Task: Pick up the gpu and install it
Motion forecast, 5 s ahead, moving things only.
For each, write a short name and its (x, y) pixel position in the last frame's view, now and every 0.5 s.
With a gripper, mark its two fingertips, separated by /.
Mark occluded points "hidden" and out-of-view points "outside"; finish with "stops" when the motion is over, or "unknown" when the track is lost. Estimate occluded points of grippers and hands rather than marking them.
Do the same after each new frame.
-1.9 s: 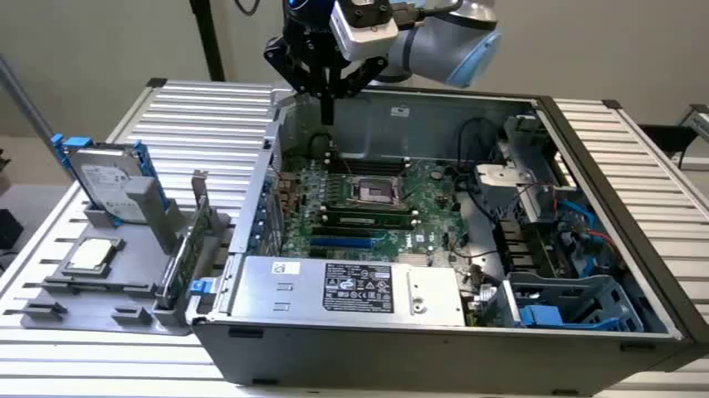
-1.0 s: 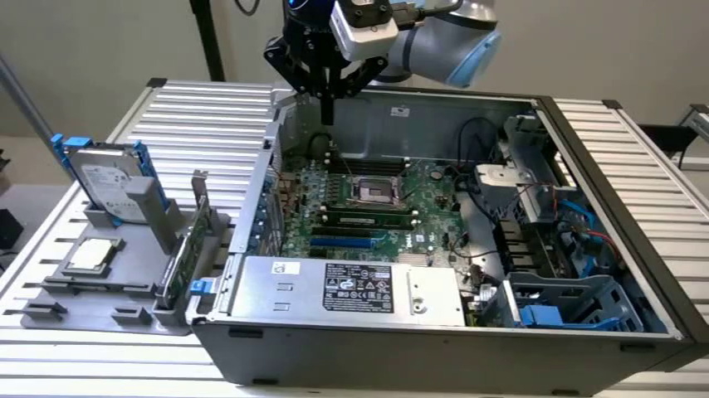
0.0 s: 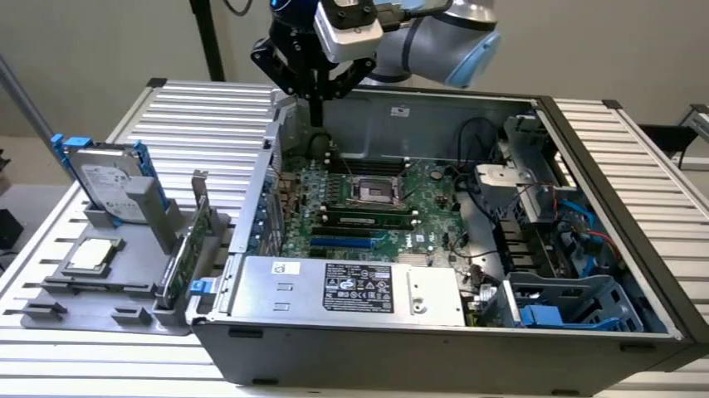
gripper: (320, 123)/(319, 123) (300, 125)/(300, 125) (281, 127)/(280, 127) (259, 130)/(259, 130) (242, 134)/(242, 134) (227, 138)/(227, 138) (211, 143)/(211, 143) (195, 148)/(195, 148) (178, 153)/(178, 153) (158, 158)/(158, 158) (152, 159)/(152, 159)

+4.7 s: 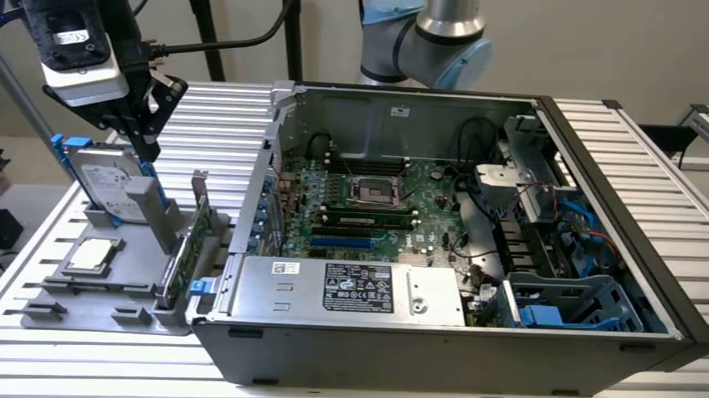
gripper: (152, 159)/(152, 159) (152, 159)/(152, 159) (152, 159)/(152, 159) (152, 159)/(152, 159) (155, 159)/(149, 159) (164, 160)/(140, 158) (170, 163)/(135, 162) (171, 171)/(137, 170) (173, 180)/(139, 178) (174, 189)/(141, 187) (177, 198)/(144, 196)

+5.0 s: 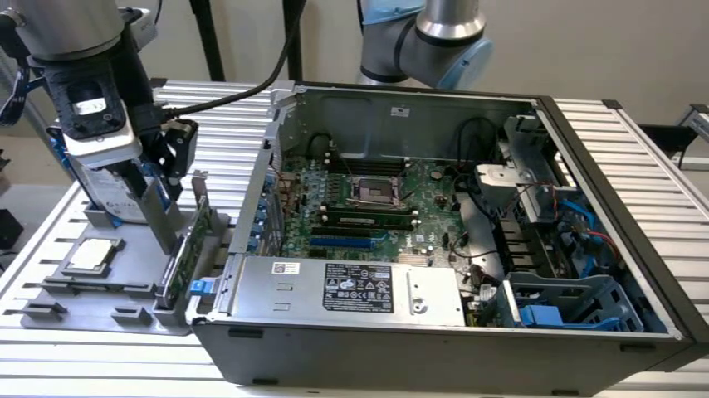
gripper: (177, 198)/(144, 196) (180, 207)/(147, 205) (185, 214)/(152, 213) (188, 221)/(156, 220) (191, 227)/(159, 225) (193, 232)/(161, 230) (194, 236)/(164, 234) (196, 241)/(166, 239) (198, 246)/(168, 243) (199, 250)/(170, 247) (200, 254)/(171, 251)

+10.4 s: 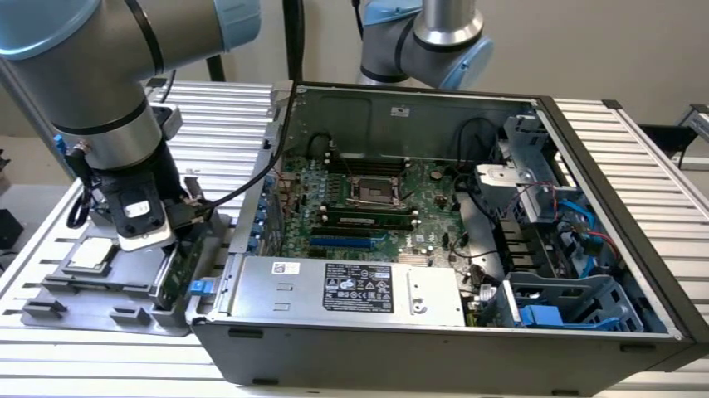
green graphics card: (181, 253) (181, 253) (180, 252) (179, 251) (178, 249) (176, 246) (170, 235) (164, 225) (158, 214) (156, 202) (158, 189)
gripper: (186, 255)/(174, 254) (186, 255)/(173, 254) (186, 255)/(173, 254) (186, 254)/(173, 254) (184, 251)/(171, 250) (181, 245)/(168, 244) (176, 234)/(162, 233) (171, 222)/(157, 221) (165, 209)/(150, 208) (161, 196)/(146, 195) (166, 180)/(150, 180)

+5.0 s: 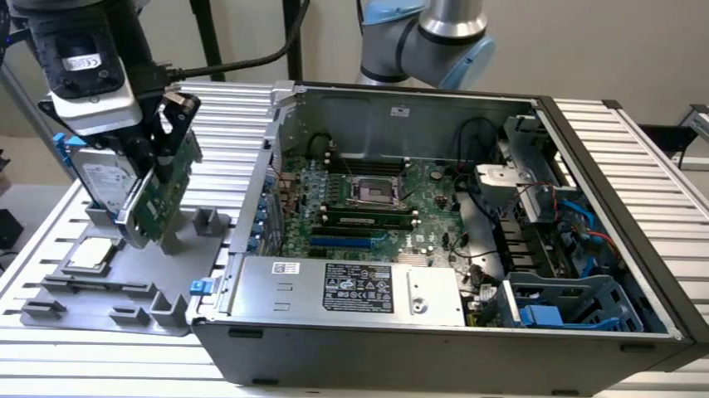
green graphics card: (158, 189) (168, 173) (181, 160) (200, 150) (219, 139) (238, 129) (260, 130) (285, 133) (312, 137) (339, 142) (366, 146)
gripper: (166, 180)/(150, 180) (176, 164)/(159, 163) (189, 147)/(171, 146) (206, 127)/(188, 126) (226, 112)/(207, 111) (251, 110)/(232, 109) (276, 110)/(257, 109) (301, 112)/(283, 110) (326, 116)/(308, 115) (350, 122)/(333, 121) (373, 127)/(356, 126)

